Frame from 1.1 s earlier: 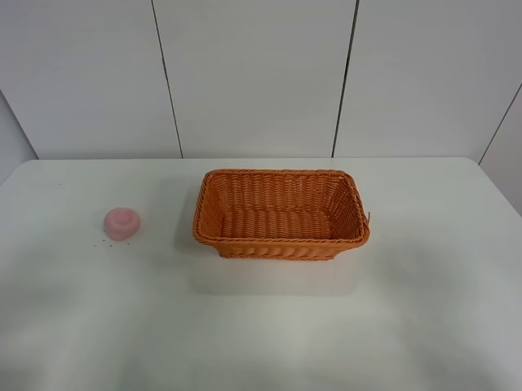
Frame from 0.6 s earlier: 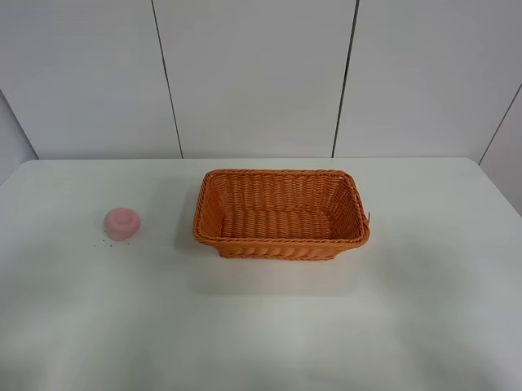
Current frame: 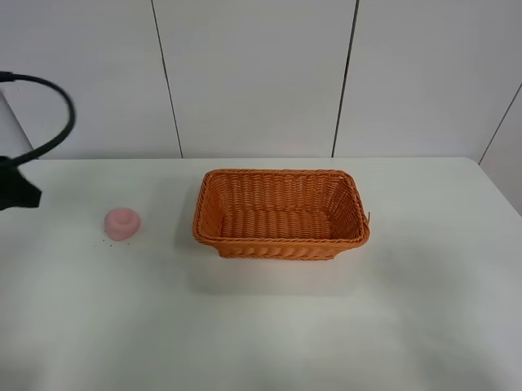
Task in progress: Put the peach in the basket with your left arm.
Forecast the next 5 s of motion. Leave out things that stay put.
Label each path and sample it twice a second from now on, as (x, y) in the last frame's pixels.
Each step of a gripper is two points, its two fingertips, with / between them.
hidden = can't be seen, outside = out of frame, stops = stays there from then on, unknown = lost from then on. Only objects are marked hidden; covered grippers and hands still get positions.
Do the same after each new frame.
pink peach: (122, 223) (122, 223) (122, 223) (122, 223) (117, 214) (110, 199) (145, 182) (232, 185) (254, 202) (251, 219) (251, 219)
black robot gripper: (0, 209)/(38, 206) (59, 189)/(107, 190) (94, 209)/(134, 209) (100, 219)/(138, 218) (104, 211)/(129, 206) (109, 200)/(113, 189) (149, 183)/(147, 171) (236, 186)/(235, 174) (250, 183)/(270, 182) (221, 170)/(259, 180) (151, 138)/(189, 144)

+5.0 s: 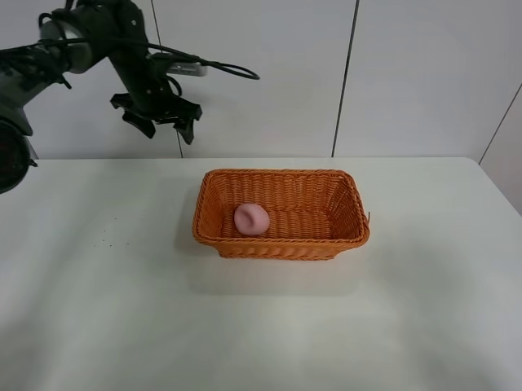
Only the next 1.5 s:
black robot gripper: (151, 138)/(189, 144) (88, 142)/(127, 141) outside outside

